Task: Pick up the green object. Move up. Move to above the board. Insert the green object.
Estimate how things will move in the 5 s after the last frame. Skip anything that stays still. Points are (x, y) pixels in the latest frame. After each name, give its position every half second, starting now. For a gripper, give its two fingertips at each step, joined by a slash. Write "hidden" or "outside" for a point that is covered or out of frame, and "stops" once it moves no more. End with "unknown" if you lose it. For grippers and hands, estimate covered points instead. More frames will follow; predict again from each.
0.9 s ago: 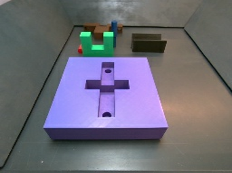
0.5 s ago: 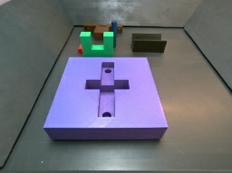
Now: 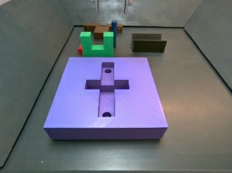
green U-shaped block: (97, 45) (97, 45) (97, 45) (97, 45) (98, 45) (99, 44) (99, 43) (97, 31) (96, 21) hidden hidden
gripper: (125, 13)/(98, 12) (124, 26)/(97, 25) (123, 34)/(96, 33) (122, 42)/(96, 40) (115, 43)/(103, 42) (116, 42)/(105, 41) (116, 41)/(105, 41) (114, 37)/(102, 36) outside outside outside

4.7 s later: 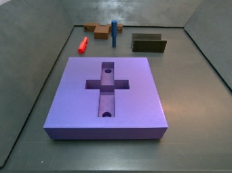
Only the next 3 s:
green U-shaped block: hidden hidden (103, 12) (121, 38) (122, 54) (113, 61) (104, 67)
gripper: outside outside outside (155, 30)/(135, 32) (148, 47)/(129, 48) (140, 53)/(122, 54) (129, 58)/(111, 59)

